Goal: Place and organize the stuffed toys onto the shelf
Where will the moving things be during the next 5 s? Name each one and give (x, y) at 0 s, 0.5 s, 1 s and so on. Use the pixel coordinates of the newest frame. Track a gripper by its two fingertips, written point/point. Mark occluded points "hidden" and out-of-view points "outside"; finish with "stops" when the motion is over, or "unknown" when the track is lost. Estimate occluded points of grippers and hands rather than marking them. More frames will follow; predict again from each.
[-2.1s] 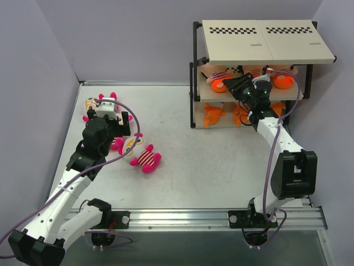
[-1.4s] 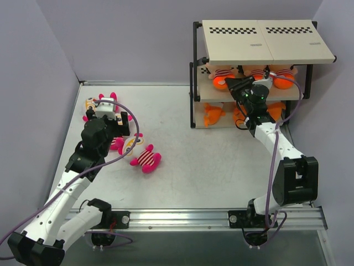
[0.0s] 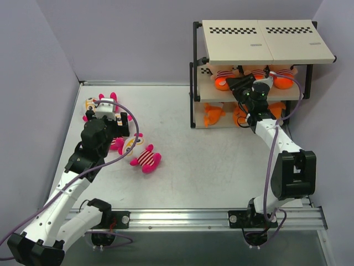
pink and white plush panda: (141, 152) (141, 152) (141, 152) (141, 152) (141, 152) (141, 152) (141, 152) (142, 151) (148, 149) (150, 149) (151, 142)
robot's left gripper: (105, 117)/(126, 119) (105, 117)/(126, 119) (105, 117)/(126, 119) (106, 119)/(127, 120) (111, 129)/(131, 128) (120, 160)/(136, 154) (125, 159)/(136, 150) (127, 157)/(138, 147) (139, 150)/(143, 147) (145, 148)/(145, 148) (145, 139)/(145, 139)
robot's right gripper: (227, 79)/(231, 84) (226, 76)/(233, 87) (230, 76)/(239, 88) (243, 96)/(259, 109) (268, 118)/(290, 129) (245, 133)/(266, 139) (238, 137)/(258, 141) (233, 138)/(252, 141) (228, 139)/(246, 141) (215, 145)/(231, 146) (190, 155)/(203, 152)

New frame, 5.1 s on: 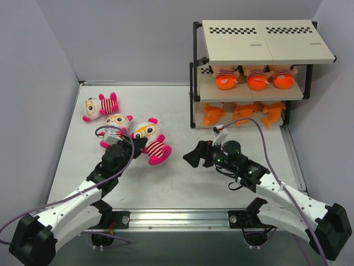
pink and white plush panda: (151, 140) (159, 137) (163, 134) (171, 125) (192, 99) (235, 56) (271, 33) stops
robot's left gripper: (145, 138)/(145, 138) (154, 135)/(154, 135) (159, 133)/(159, 133) (157, 128)/(163, 127) (130, 104)/(147, 103) (116, 111)/(134, 111) (119, 119)/(138, 122) (120, 119)/(138, 123) (119, 119)/(138, 122) (118, 120)/(137, 122) (122, 120)/(141, 124)
robot's right gripper: (184, 156)/(197, 153) (169, 150)/(183, 146) (168, 143)/(180, 141) (174, 139)/(175, 138) (199, 110)/(201, 110) (246, 65)/(249, 65) (280, 44)/(283, 45) (279, 38)/(285, 40) (278, 29)/(292, 33) (289, 30)/(308, 36) (280, 41)/(302, 40)

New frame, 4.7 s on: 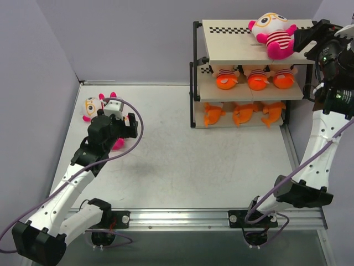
pink and white plush panda: (273, 34) (273, 34) (273, 33) (275, 32) (277, 30) (280, 30) (282, 30) stops
robot's right gripper: (297, 31)/(318, 36) (259, 49)/(279, 45) (257, 51)/(276, 47) (268, 47)/(277, 46) (274, 44)/(276, 43) (294, 40)/(296, 40) (289, 40)/(292, 40) (272, 42)/(289, 43) (284, 39)/(306, 41) (277, 44)/(302, 41) (271, 45)/(293, 41)

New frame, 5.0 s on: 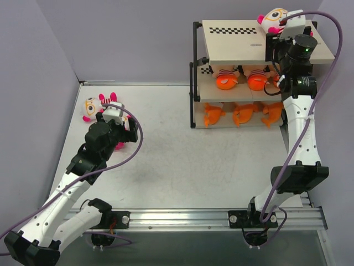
pink and white plush panda: (283, 29) (286, 29) (293, 28) (303, 28) stops
pink and white plush panda: (116, 130) (116, 130) (116, 130) (116, 130) (116, 130) (116, 130) (116, 130) (116, 130) (116, 130) (119, 129) (127, 128)
robot's left gripper: (117, 121)/(137, 124) (117, 121)/(137, 124) (118, 121)/(138, 125) (120, 123)/(140, 127) (121, 123)/(140, 127) (121, 123)/(140, 128) (121, 123)/(140, 128) (121, 125)/(140, 128) (104, 129)/(121, 125) (98, 134)/(110, 125) (116, 129)/(127, 122)
robot's right gripper: (271, 45)/(293, 41) (286, 42)/(290, 41) (294, 38)/(299, 38) (305, 39)/(309, 39) (306, 40)/(311, 40) (298, 43)/(314, 41) (291, 35)/(321, 33) (281, 49)/(314, 52) (246, 93)/(271, 94) (231, 111)/(253, 108) (218, 116)/(237, 110)

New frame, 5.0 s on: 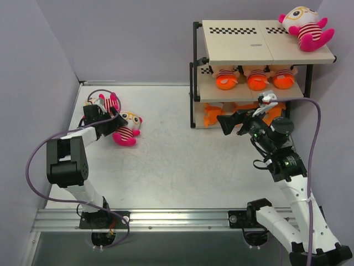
pink and white plush panda: (127, 128) (130, 126) (133, 111) (150, 109) (162, 110) (172, 107) (167, 110) (163, 115) (161, 115) (161, 109) (161, 100)
robot's left gripper: (116, 129)/(127, 122) (126, 124)/(128, 123) (130, 110)/(131, 109) (147, 109)/(148, 108) (158, 110)/(159, 109) (151, 108)/(160, 105) (144, 106)/(152, 105) (146, 107)/(154, 106) (149, 104)/(153, 103) (147, 98)/(147, 98) (146, 90)/(146, 90)
robot's right gripper: (218, 116)/(237, 110) (186, 134)/(202, 125) (164, 137)/(179, 129) (156, 133)/(169, 127) (160, 127)/(167, 124) (172, 123)/(173, 122) (170, 125)/(172, 124) (168, 131)/(169, 129) (166, 130)/(168, 128) (168, 128)/(175, 120) (180, 115)/(191, 107)

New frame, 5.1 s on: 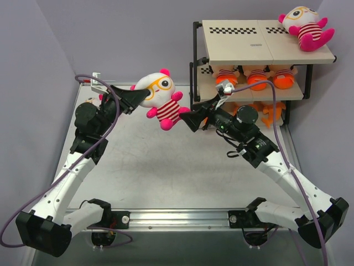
pink and white plush panda: (161, 98) (163, 98) (165, 96) (179, 78) (216, 49) (250, 24) (260, 27) (264, 28) stops
robot's left gripper: (148, 90)/(148, 90) (150, 89)/(150, 89) (147, 93)/(153, 89) (122, 98)/(137, 97) (112, 110)/(131, 112) (119, 120)/(138, 124) (119, 124)/(138, 129) stops
robot's right gripper: (180, 113)/(191, 105) (180, 113)/(186, 108) (185, 109)/(188, 107) (201, 89)/(204, 87) (228, 60)/(232, 59) (265, 37)/(268, 37) (275, 36)/(279, 37) (277, 37)/(280, 38) (276, 36)/(282, 37) (275, 35)/(289, 38) (290, 19)/(310, 22)

